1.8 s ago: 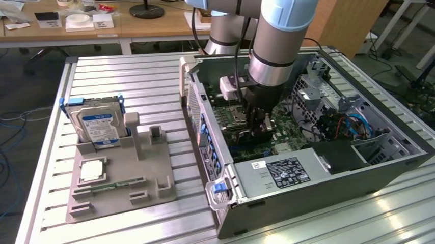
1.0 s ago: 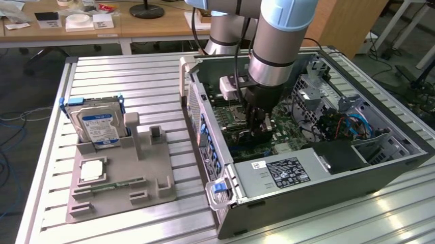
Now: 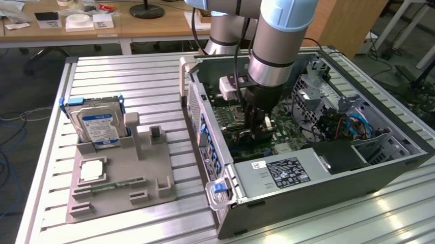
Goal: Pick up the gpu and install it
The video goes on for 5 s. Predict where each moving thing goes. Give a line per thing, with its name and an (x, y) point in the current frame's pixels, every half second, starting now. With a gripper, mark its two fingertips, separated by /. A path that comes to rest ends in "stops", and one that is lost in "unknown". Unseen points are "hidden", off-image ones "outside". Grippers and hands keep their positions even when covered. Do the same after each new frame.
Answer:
gripper: (247, 130)/(251, 140) (246, 128)/(253, 142) (246, 126)/(253, 141) (248, 122)/(255, 137) (249, 117)/(257, 132) (251, 112)/(258, 127) (252, 108)/(260, 123) (253, 104)/(261, 120) stops

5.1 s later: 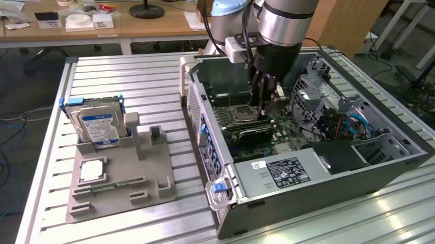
gripper: (253, 105)/(261, 119) (255, 109)/(258, 116) (256, 111)/(257, 114) (257, 113)/(257, 113) (256, 113)/(257, 113) (255, 114)/(255, 114) (254, 116)/(254, 116) (253, 118)/(253, 118) stops

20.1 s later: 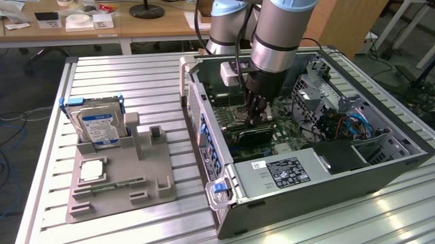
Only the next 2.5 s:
gripper: (250, 126)/(250, 127) (250, 124)/(250, 124) (251, 121)/(251, 121) (252, 118)/(252, 119) (253, 116)/(253, 116) (254, 113)/(254, 114)

